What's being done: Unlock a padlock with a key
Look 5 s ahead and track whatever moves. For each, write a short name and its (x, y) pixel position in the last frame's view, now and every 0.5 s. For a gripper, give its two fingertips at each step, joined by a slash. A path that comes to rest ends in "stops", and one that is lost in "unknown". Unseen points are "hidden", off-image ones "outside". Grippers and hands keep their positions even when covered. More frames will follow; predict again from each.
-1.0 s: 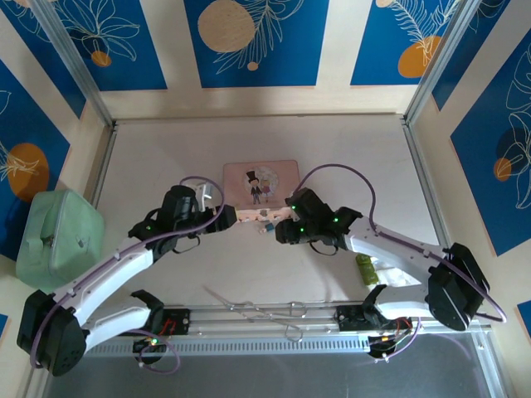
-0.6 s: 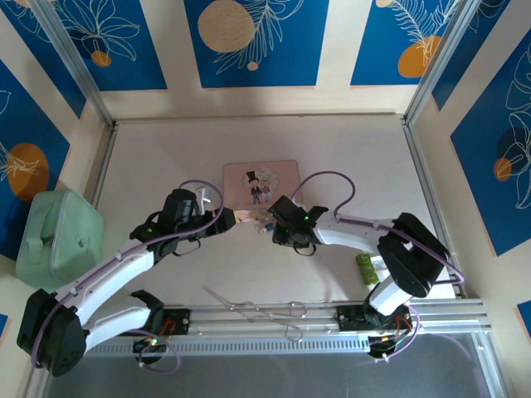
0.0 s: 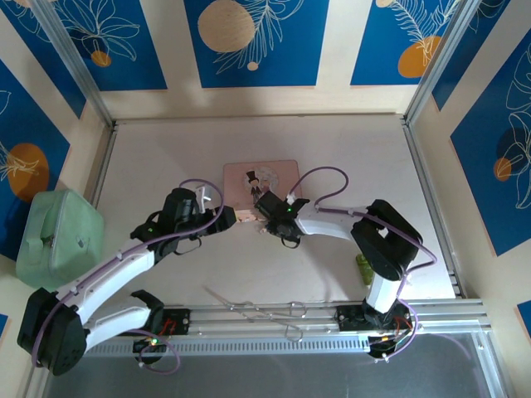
small blue padlock with key: (269, 227) (269, 227) hidden hidden hidden (260, 235) (261, 238) (262, 242) (264, 245) (266, 246) (270, 248)
right gripper: (267, 231)/(274, 223) (266, 230)/(273, 225) (265, 241)/(272, 238) (264, 252)/(271, 251) (261, 250)/(268, 249) (257, 239)/(265, 238) (257, 240)/(265, 239) (258, 244)/(266, 243) (260, 246)/(268, 245) (261, 247)/(271, 246) (259, 247)/(276, 246)

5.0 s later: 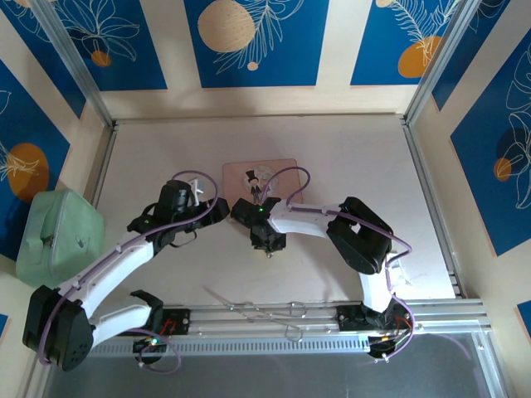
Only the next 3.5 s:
left gripper: (193, 197)/(227, 204) (192, 197)/(226, 203) (177, 180)/(220, 181) (146, 206)/(189, 205) (134, 193)/(179, 185) (133, 196)/(175, 192) (142, 190)/(183, 190) (146, 188)/(187, 190)
right gripper: (259, 247)/(276, 246) (256, 243)/(285, 240) (291, 199)/(329, 199) (339, 209)/(391, 215) (353, 204)/(402, 220) (351, 195)/(396, 208) (339, 186)/(383, 192) (336, 183)/(380, 188)

